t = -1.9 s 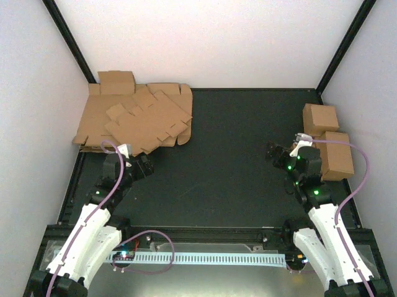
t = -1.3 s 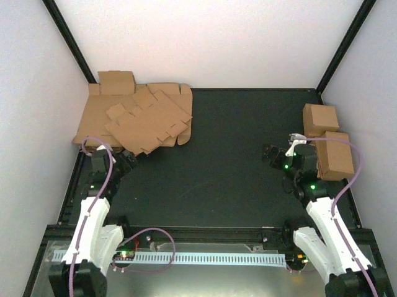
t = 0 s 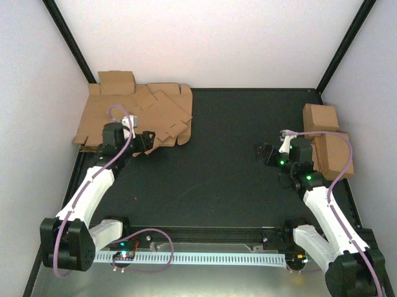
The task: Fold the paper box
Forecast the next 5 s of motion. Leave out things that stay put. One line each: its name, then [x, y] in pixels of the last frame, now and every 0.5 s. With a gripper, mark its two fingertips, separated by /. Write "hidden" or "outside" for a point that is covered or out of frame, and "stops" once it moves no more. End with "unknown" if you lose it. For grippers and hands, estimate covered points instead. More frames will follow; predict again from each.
flat cardboard box blank: [148, 121] [148, 121] [148, 121] [147, 122] [149, 124] [150, 124] [151, 126] stops
robot's left gripper: [140, 137]/[154, 134] [157, 142]/[167, 144] [156, 145]/[164, 148] [162, 145]/[162, 145] [171, 158]/[176, 160] [173, 159]/[179, 162] [158, 142]/[172, 144] [153, 143]/[170, 147] [151, 146]/[167, 152] [149, 143]/[156, 146] [147, 136]/[147, 136]
robot's right gripper: [254, 146]/[273, 150] [254, 145]/[273, 149] [253, 145]/[272, 150] [253, 146]/[272, 150] [252, 146]/[271, 151] [248, 147]/[265, 151] [224, 148]/[239, 151] [216, 142]/[231, 144] [217, 142]/[233, 144] [218, 141]/[234, 143] [219, 141]/[236, 143]

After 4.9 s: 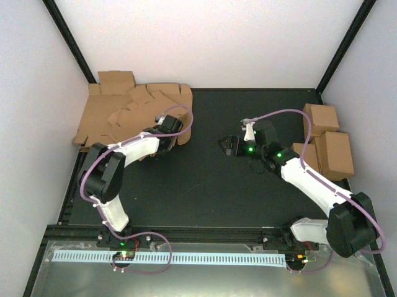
flat cardboard box blank: [151, 119] [154, 109] [175, 108] [217, 135] [225, 166] stops
robot's left gripper: [148, 138]/[148, 138] [142, 127]/[142, 127] [156, 117]/[156, 117] [201, 162]/[204, 165] [193, 171]/[212, 185] [155, 173]/[174, 173] [142, 166]/[154, 158] [154, 168]/[154, 168] [142, 159]/[142, 159] [126, 129]/[126, 129] [130, 130]/[141, 124]
robot's right gripper: [219, 142]/[235, 144] [220, 139]/[237, 140] [224, 138]/[243, 139] [255, 136]/[277, 140] [258, 147]/[281, 150] [250, 148]/[272, 150] [247, 147]/[268, 149] [245, 146]/[266, 148] [244, 145]/[266, 147] [244, 143]/[265, 144] [238, 147]/[259, 148]

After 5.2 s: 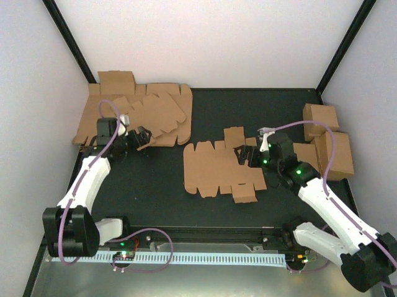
robot's left gripper: [134, 142]/[151, 133] [166, 173]/[181, 168] [178, 184]/[194, 181] [183, 181]/[198, 177] [186, 180]/[200, 175] [188, 176]/[199, 172] [187, 175]/[198, 172] [177, 178]/[191, 175] [172, 178]/[187, 175] [175, 176]/[189, 174] [177, 174]/[189, 172]
robot's right gripper: [235, 150]/[256, 151] [243, 152]/[264, 156] [252, 160]/[272, 167] [249, 166]/[268, 173] [247, 168]/[265, 175] [247, 169]/[266, 176] [247, 169]/[264, 175] [248, 169]/[260, 173] [248, 168]/[264, 174] [249, 171]/[262, 178] [247, 173]/[254, 178]

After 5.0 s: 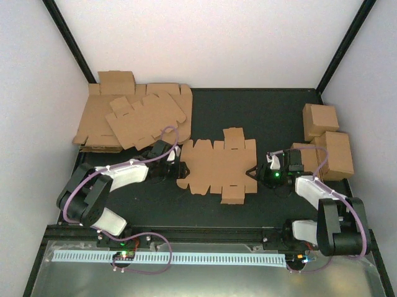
flat cardboard box blank: [219, 166] [218, 166] [218, 166] [218, 166] [217, 165] [215, 167] [212, 172] [211, 172] [205, 170] [198, 167] [194, 172]
robot's left gripper: [177, 174]/[189, 173] [186, 172]/[199, 177] [219, 187]/[227, 202] [232, 193]/[237, 205] [232, 195]/[235, 204] [236, 203]/[236, 203] [234, 201]/[234, 201] [229, 203]/[229, 203] [225, 191]/[233, 211] [187, 142]/[207, 159] [172, 134]/[193, 147]
robot's right gripper: [247, 173]/[254, 178] [245, 171]/[251, 175] [244, 171]/[251, 176] [244, 170]/[250, 174] [244, 168]/[251, 173] [245, 168]/[252, 173] [244, 168]/[255, 174] [237, 165]/[245, 168] [240, 166]/[240, 166] [225, 160]/[225, 160] [216, 156]/[217, 156]

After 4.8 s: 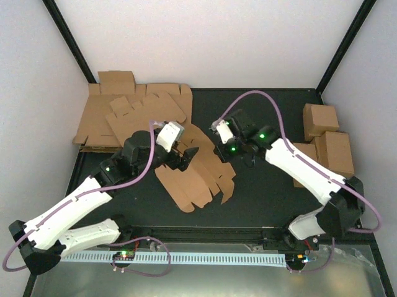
flat cardboard box blank: [194, 167] [194, 182] [201, 194] [202, 189] [198, 194] [194, 200] [196, 201] stops
robot's left gripper: [177, 133]/[198, 148] [168, 140]/[188, 152] [159, 141]/[180, 154] [155, 139]/[177, 151] [152, 143]/[173, 151] [155, 146]/[175, 154] [171, 144]/[188, 154] [178, 138]/[195, 152] [179, 136]/[197, 146] [189, 146]/[205, 155] [198, 149]/[211, 158]
robot's right gripper: [215, 152]/[216, 152] [212, 162]/[213, 161] [211, 165]/[211, 164] [210, 160]/[210, 160] [204, 165]/[204, 164] [203, 169]/[205, 159] [206, 162]/[220, 144] [208, 186]/[217, 180] [210, 206]/[210, 206] [212, 208]/[212, 208] [216, 204]/[216, 204]

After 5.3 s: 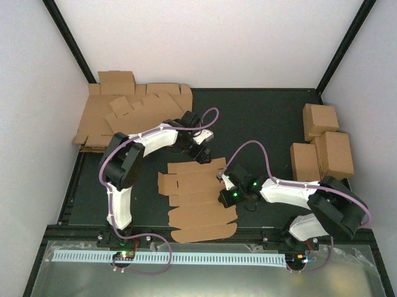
flat cardboard box blank: [200, 199] [201, 199] [199, 199] [197, 199] [195, 199] [194, 199] [192, 198] [191, 197] [190, 197] [189, 190] [188, 180]
robot's left gripper: [198, 154]/[210, 162] [197, 162]/[209, 169] [194, 165]/[206, 170] [189, 160]/[201, 164] [188, 161]/[200, 165] [186, 165]/[196, 168] [182, 165]/[191, 170] [179, 164]/[185, 168] [181, 169]/[184, 171] [181, 169]/[181, 169] [175, 155]/[175, 155]
robot's right gripper: [219, 200]/[219, 200] [222, 197]/[222, 197] [221, 183]/[222, 183] [219, 193]/[220, 192] [214, 207]/[214, 206] [216, 206]/[217, 206] [217, 204]/[217, 204] [216, 204]/[217, 204] [216, 203]/[216, 203] [216, 199]/[217, 199] [215, 196]/[216, 196]

